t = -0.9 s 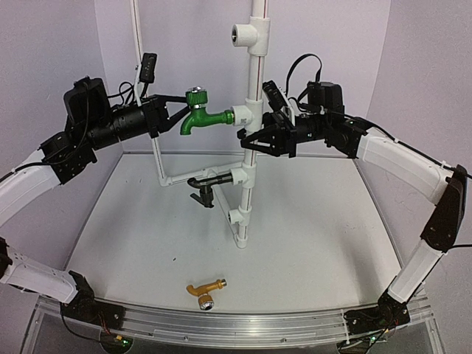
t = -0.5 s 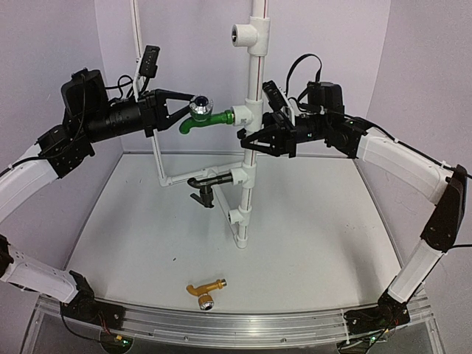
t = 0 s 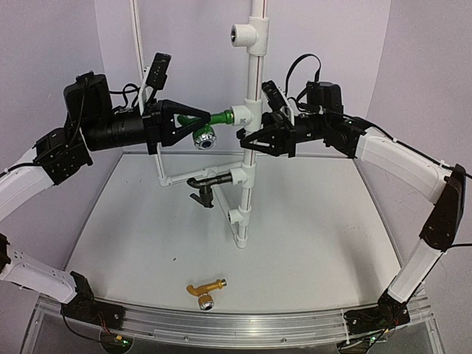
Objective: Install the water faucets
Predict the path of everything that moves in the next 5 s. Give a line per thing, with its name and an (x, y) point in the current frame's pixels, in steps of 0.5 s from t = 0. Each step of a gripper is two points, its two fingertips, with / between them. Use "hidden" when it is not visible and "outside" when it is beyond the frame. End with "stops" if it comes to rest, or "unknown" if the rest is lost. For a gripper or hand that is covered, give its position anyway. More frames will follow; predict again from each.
green faucet: (204, 126) (204, 126) (204, 121) (203, 113) (205, 116) (205, 124) stops
left gripper: (211, 117)/(207, 114) (212, 147)/(208, 143) (203, 138)/(200, 135) (194, 114)/(191, 111) (200, 104)/(197, 102) (202, 124)/(199, 122) (203, 136)/(199, 132) (207, 140)/(198, 130) (210, 144)/(196, 129) (211, 142)/(197, 127) (201, 140)/(187, 124)

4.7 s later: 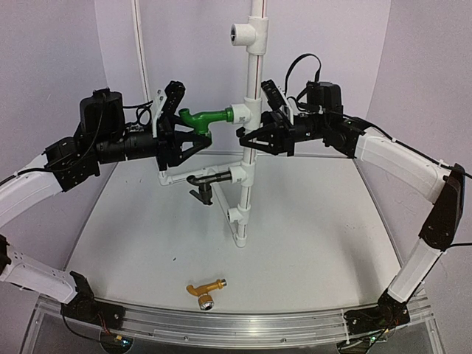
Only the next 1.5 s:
left gripper: (212, 141)/(198, 127) (191, 140)/(176, 122) (167, 141)/(152, 122) (136, 144)/(124, 130)
right gripper: (240, 142)/(237, 132) (242, 149)/(237, 138) (256, 150)/(252, 140) (290, 142)/(289, 133)

